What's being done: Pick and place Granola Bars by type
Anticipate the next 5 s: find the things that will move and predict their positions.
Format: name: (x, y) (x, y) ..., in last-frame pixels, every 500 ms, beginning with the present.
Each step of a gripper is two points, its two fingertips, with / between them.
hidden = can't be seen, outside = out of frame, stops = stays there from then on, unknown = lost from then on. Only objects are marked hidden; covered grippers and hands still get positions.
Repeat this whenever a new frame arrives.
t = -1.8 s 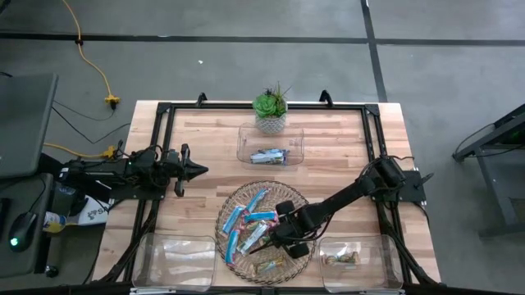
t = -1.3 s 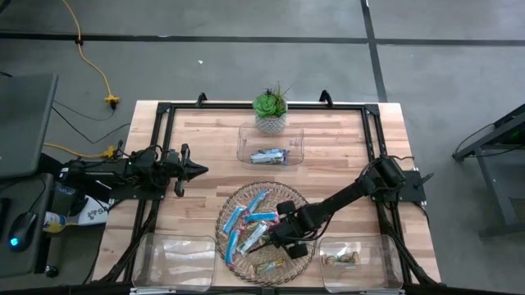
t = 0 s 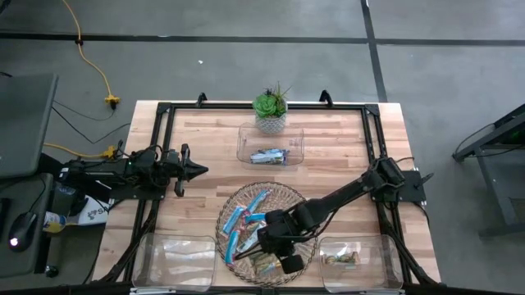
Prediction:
green and gold granola bar: (264, 252) (260, 246) (275, 229) (324, 218) (352, 242) (352, 261) (344, 259) (343, 260) (341, 261) (345, 268) (345, 268)
right gripper: (262, 249)/(265, 255) (262, 241)/(264, 247) (281, 225)/(282, 231) (334, 217)/(333, 224) (361, 241)/(359, 247) (360, 259)/(358, 265) (354, 257)/(352, 264) (353, 257)/(351, 265) (351, 257)/(349, 265) (346, 256)/(345, 271) (328, 255)/(332, 271)

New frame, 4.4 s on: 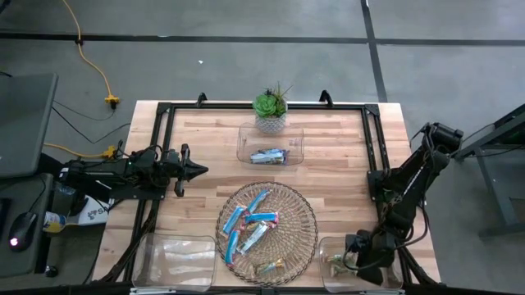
right gripper: (349, 256)/(346, 270) (335, 258)/(338, 275) (300, 240)/(308, 255) (287, 246)/(295, 260) (275, 255)/(282, 268) (262, 264)/(270, 277) stops

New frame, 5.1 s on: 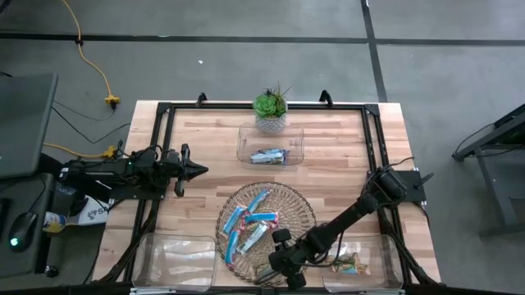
green and yellow granola bar: (268, 267) (267, 268) (266, 269) (263, 269) (254, 264) (259, 259) (286, 253) (313, 247) (330, 253) (343, 259) (340, 263)
right gripper: (266, 265)/(269, 273) (265, 266)/(269, 273) (265, 266)/(268, 273) (264, 265)/(267, 272) (256, 260)/(259, 267) (264, 255)/(266, 262) (293, 250)/(294, 257) (323, 245)/(322, 252) (338, 252)/(337, 258) (349, 258)/(348, 264) (344, 260)/(343, 267)

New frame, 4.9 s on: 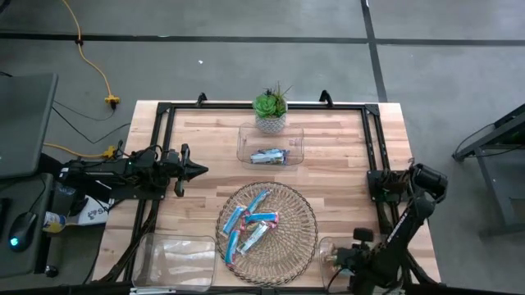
green and gold granola bar: (349, 268) (345, 267) (342, 266) stops
green and yellow granola bar: (340, 261) (341, 267) (343, 273) (344, 278) stops
right gripper: (345, 260)/(344, 266) (342, 261)/(342, 271) (340, 263)/(341, 276) (339, 262)/(340, 279) (340, 245)/(341, 261) (325, 232)/(326, 245) (299, 226)/(301, 238) (272, 220)/(276, 231) (250, 216)/(256, 227) (247, 222)/(255, 233) (248, 228)/(257, 238)

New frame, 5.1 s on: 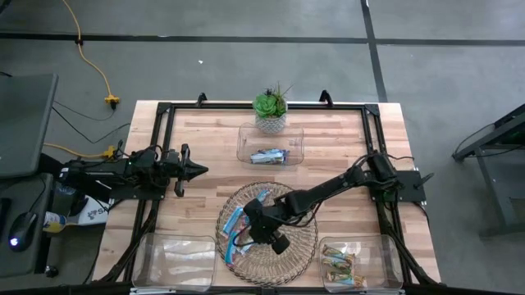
white and pale blue granola bar: (253, 237) (253, 237) (253, 237) (253, 237) (252, 237) (251, 239) (250, 240) (245, 241) (235, 240) (249, 225) (301, 209)
right gripper: (249, 229)/(258, 239) (250, 231)/(258, 240) (251, 231)/(258, 239) (252, 232)/(258, 238) (252, 233)/(257, 238) (251, 234)/(256, 239) (250, 235)/(255, 240) (246, 235)/(250, 242) (238, 234)/(241, 244) (253, 219)/(256, 230) (309, 203)/(309, 215)

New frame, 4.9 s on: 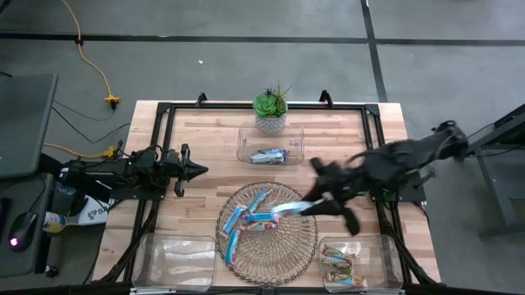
white and pale blue granola bar: (292, 208) (336, 214) (349, 241) (352, 248) (355, 256) (358, 259) (361, 261) (367, 261) (373, 262) stops
right gripper: (300, 201)/(301, 214) (344, 210)/(342, 221) (361, 237)/(358, 247) (363, 245)/(360, 254) (365, 253)/(363, 262) (367, 257)/(365, 265) (372, 257)/(370, 266) (377, 254)/(379, 265) (363, 246)/(368, 254) (328, 229)/(333, 239) (294, 213)/(298, 224)

